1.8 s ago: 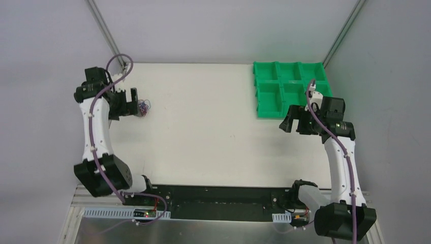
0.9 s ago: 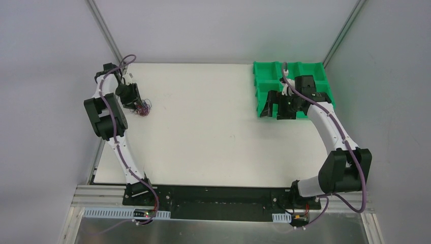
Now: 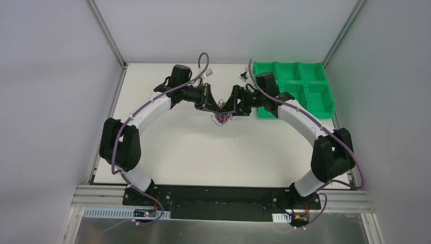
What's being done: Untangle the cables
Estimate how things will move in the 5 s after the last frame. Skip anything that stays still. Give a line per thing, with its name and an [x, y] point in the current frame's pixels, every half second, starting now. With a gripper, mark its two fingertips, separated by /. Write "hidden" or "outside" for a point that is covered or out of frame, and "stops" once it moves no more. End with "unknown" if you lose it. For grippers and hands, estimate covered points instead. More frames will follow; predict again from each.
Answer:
blue cable: [223, 113] [229, 114] [245, 122] [230, 125] [224, 122] [227, 120] [219, 121] [212, 123] [226, 129] [257, 131] [287, 130]
red cable: [222, 115] [228, 116] [244, 124] [229, 128] [224, 125] [218, 122] [225, 121] [235, 122] [261, 125] [286, 129] [286, 136]
brown cable: [222, 115] [228, 115] [243, 123] [228, 127] [223, 124] [214, 122] [194, 126] [177, 133] [163, 138] [149, 139] [160, 132]
long black cable: [222, 114] [228, 115] [243, 123] [228, 127] [223, 123] [216, 121] [202, 124] [190, 130] [178, 136] [162, 137] [167, 133]
dark purple cable: [223, 114] [228, 114] [244, 122] [229, 126] [224, 123] [219, 121] [209, 122] [201, 126] [188, 133] [171, 136] [171, 133]
pink cable: [222, 116] [227, 116] [243, 124] [228, 128] [222, 125] [211, 124] [192, 127] [174, 133] [153, 138] [138, 139] [154, 131]
white cable: [222, 115] [228, 115] [243, 123] [228, 127] [223, 124] [213, 122] [193, 127] [175, 134] [158, 138] [143, 139] [157, 132]
robot's left gripper: [220, 110]/[221, 110] [199, 114]/[199, 114] [153, 117]/[153, 117] [198, 120]/[206, 123] [220, 124]/[220, 125] [211, 125]/[211, 125] [180, 125]/[181, 125] [155, 133]/[156, 133] [136, 139]/[137, 139] [118, 139]/[119, 139] [148, 120]/[148, 120]
robot's right gripper: [221, 112]/[228, 114] [232, 116]/[233, 116] [259, 126]/[260, 126] [232, 128]/[232, 128] [223, 125]/[224, 126] [232, 121]/[232, 121] [255, 115]/[255, 115] [288, 113]/[288, 113] [324, 113]/[324, 113] [342, 114]/[342, 114] [306, 116]/[306, 116]

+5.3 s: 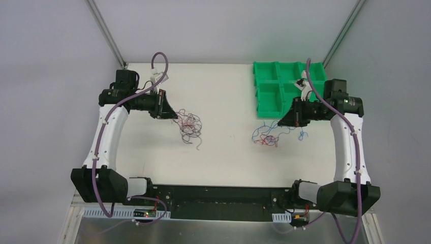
blue cable: [276, 133] [264, 152] [261, 156] stops
red cable: [268, 140] [258, 154] [256, 157] stops
brown cable: [189, 125] [189, 137] [189, 140] [193, 139] [199, 111] [202, 114] [208, 114] [219, 111] [238, 121] [233, 122] [220, 125]
long black cable: [191, 129] [199, 134] [201, 135] [202, 135] [206, 133] [208, 133] [209, 135] stops
dark purple cable: [192, 130] [208, 137] [211, 139] [211, 140] [217, 143] [218, 144] stops
pink cable: [187, 123] [183, 137] [185, 140] [191, 141] [195, 112] [195, 115] [198, 114] [206, 112] [227, 123] [223, 126] [213, 140]
white cable: [188, 124] [186, 136] [187, 139] [191, 138] [196, 106] [198, 107] [204, 109] [217, 111] [232, 117] [226, 120] [212, 126]
robot's left gripper: [177, 115]/[178, 115] [177, 131]/[183, 129] [178, 133]/[183, 132] [189, 141]/[190, 140] [194, 102]/[194, 102] [194, 103]/[195, 103] [200, 103]/[200, 103] [171, 86]/[172, 86] [121, 35]/[122, 35] [163, 86]/[173, 84] [206, 112]/[212, 117]
robot's right gripper: [279, 124]/[279, 124] [242, 131]/[254, 128] [211, 137]/[223, 134] [213, 138]/[221, 136] [228, 145]/[228, 145] [223, 120]/[235, 113] [200, 112]/[211, 110] [225, 109]/[225, 109] [247, 122]/[247, 121] [228, 112]/[228, 112] [213, 119]/[213, 119]

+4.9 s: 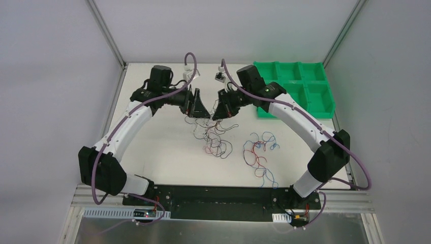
brown cable: [220, 125] [226, 125] [234, 124] [240, 124] [241, 125] [241, 125] [241, 119] [250, 88] [286, 60] [317, 67] [314, 70]
long black cable: [209, 137] [197, 121] [182, 102] [168, 85] [159, 98] [170, 114] [177, 121] [185, 106] [184, 119] [186, 127] [186, 126]
dark purple cable: [220, 146] [212, 137] [203, 126] [192, 116] [155, 105] [165, 124] [169, 126] [172, 108] [177, 117] [174, 115] [174, 113]
pink cable: [213, 140] [194, 120] [171, 97] [149, 77] [151, 108] [166, 130] [172, 134] [189, 125] [184, 136] [181, 142] [181, 142]
white cable: [212, 126] [190, 99] [164, 67] [141, 39] [152, 84] [165, 115] [171, 126] [184, 107] [185, 127] [191, 139] [191, 139]
robot's left gripper: [205, 110]/[211, 115] [203, 104]/[204, 104] [191, 75]/[191, 76] [134, 17]/[135, 17] [156, 80]/[156, 80] [175, 104]/[176, 104] [177, 131]/[178, 132] [188, 89]/[189, 90] [187, 109]/[192, 112] [182, 109]/[195, 116] [164, 105]/[179, 109]
robot's right gripper: [213, 119]/[214, 118] [220, 133]/[220, 133] [229, 130]/[229, 130] [251, 131]/[251, 131] [240, 103]/[240, 103] [242, 126]/[254, 117] [243, 126]/[243, 126] [251, 82]/[251, 82] [294, 57]/[294, 57] [320, 64]/[320, 64] [313, 61]/[323, 66]

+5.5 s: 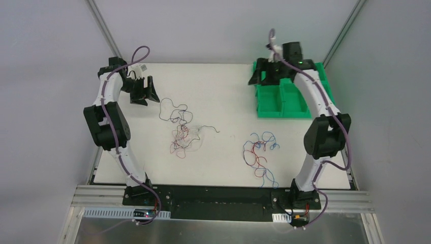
long black cable: [186, 125] [186, 125] [184, 121] [172, 111] [177, 108] [182, 112] [190, 113] [194, 114] [191, 118] [186, 125] [186, 125]
dark purple cable: [174, 112] [175, 114] [171, 104] [154, 64] [162, 50] [171, 55] [188, 65] [203, 70] [223, 64] [277, 43] [314, 47]
robot's left gripper: [148, 103]/[159, 100] [159, 103]/[169, 100] [168, 100]/[168, 99] [148, 25]/[148, 25] [161, 18]/[161, 18] [170, 22]/[171, 21] [149, 53]/[158, 47] [179, 68]/[192, 77] [188, 89]/[189, 89] [179, 105]/[179, 105] [180, 106]/[181, 106]
robot's right gripper: [250, 84]/[261, 84] [202, 126]/[213, 121] [206, 133]/[207, 133] [213, 138]/[216, 135] [196, 105]/[207, 96] [159, 83]/[168, 73] [171, 64]/[171, 64] [180, 52]/[180, 52] [187, 39]/[187, 39] [250, 9]/[250, 9] [299, 31]/[299, 31]

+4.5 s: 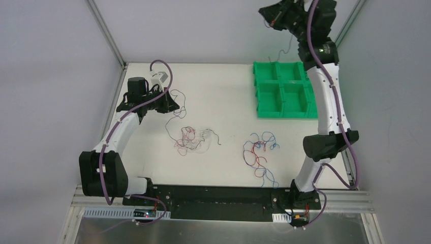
dark purple cable: [280, 42] [316, 47] [303, 53] [291, 57] [289, 71] [296, 71] hidden hidden hidden hidden hidden
robot's right gripper: [260, 10]/[260, 10] [298, 33]/[298, 33] [283, 40]/[283, 40] [278, 44]/[278, 44] [282, 63]/[282, 64] [290, 61]/[293, 65] [273, 62]/[282, 64] [279, 67]/[285, 68] [276, 64]/[285, 66] [278, 66]/[283, 67] [278, 66]/[282, 67]

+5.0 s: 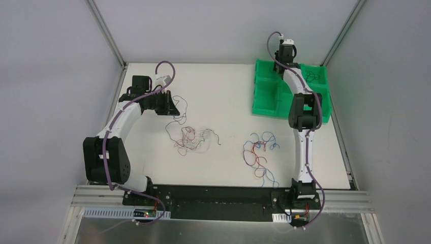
long black cable: [186, 127] [186, 127] [186, 127] [186, 126] [186, 126] [186, 125] [186, 123] [183, 105] [179, 96] [173, 90] [180, 99]
pink cable: [186, 141] [186, 141] [186, 141] [186, 141] [186, 141] [186, 141] [186, 141] [186, 138] [188, 132] [196, 127] [195, 131]
robot's left gripper: [179, 113]/[180, 113] [180, 113]/[180, 113] [180, 113]/[180, 113] [180, 113]/[180, 113] [179, 111]/[180, 111] [180, 111]/[180, 111] [180, 106]/[180, 106] [174, 68]/[174, 69] [161, 41]/[162, 41] [133, 24]/[134, 24] [159, 51]/[160, 51]
robot's right gripper: [278, 66]/[282, 67] [279, 66]/[283, 67] [280, 66]/[283, 68] [281, 65]/[284, 68] [286, 65]/[286, 65] [296, 64]/[296, 64] [278, 67]/[291, 69] [207, 100]/[215, 96] [201, 137]/[203, 136] [217, 150]/[217, 150] [197, 113]/[205, 105]

